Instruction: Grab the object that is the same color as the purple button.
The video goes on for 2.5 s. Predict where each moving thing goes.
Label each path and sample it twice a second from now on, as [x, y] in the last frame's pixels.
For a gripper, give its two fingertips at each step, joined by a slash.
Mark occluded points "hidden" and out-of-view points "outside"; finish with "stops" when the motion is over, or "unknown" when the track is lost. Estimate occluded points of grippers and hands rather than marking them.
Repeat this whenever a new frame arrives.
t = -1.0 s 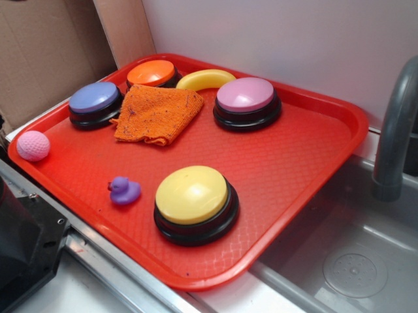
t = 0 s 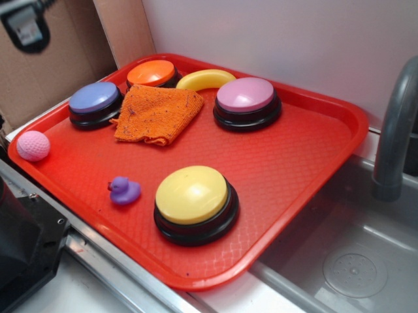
purple rubber duck: [124, 191] [124, 191] [124, 191] [124, 191] [124, 191] [116, 178]
robot's right gripper: [43, 25]/[53, 47] [96, 99]/[91, 128] [114, 150]/[108, 186] [127, 170]/[123, 206] [138, 182]/[135, 214] [130, 179]/[130, 203]

